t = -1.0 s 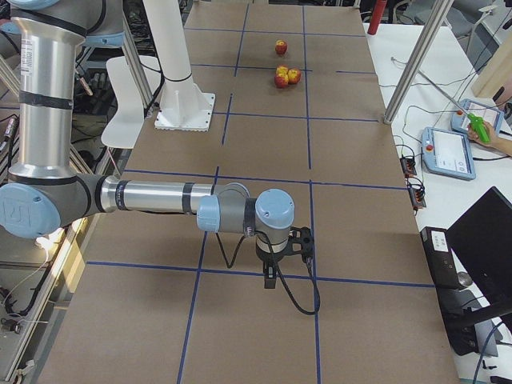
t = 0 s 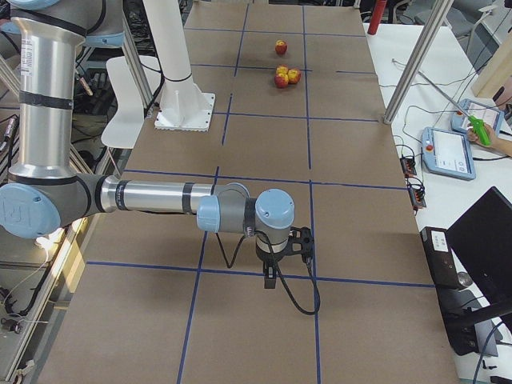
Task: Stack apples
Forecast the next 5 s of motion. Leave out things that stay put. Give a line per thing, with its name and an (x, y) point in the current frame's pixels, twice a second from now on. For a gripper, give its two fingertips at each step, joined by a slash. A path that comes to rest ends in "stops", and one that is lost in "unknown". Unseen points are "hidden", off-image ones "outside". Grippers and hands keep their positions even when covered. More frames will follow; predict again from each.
red-yellow apple: (281, 47) (281, 47) (281, 47) (281, 47) (281, 47) (281, 47) (282, 47) (286, 46) (288, 49) (286, 59) (285, 64)
right gripper: outside outside (292, 25)/(292, 21) (289, 34)/(289, 29) (286, 43)/(286, 38) (283, 50)/(283, 44) (282, 50)/(282, 45) (286, 49)/(286, 43) (288, 51)/(288, 45) (286, 62)/(286, 56) (285, 67)/(285, 60)

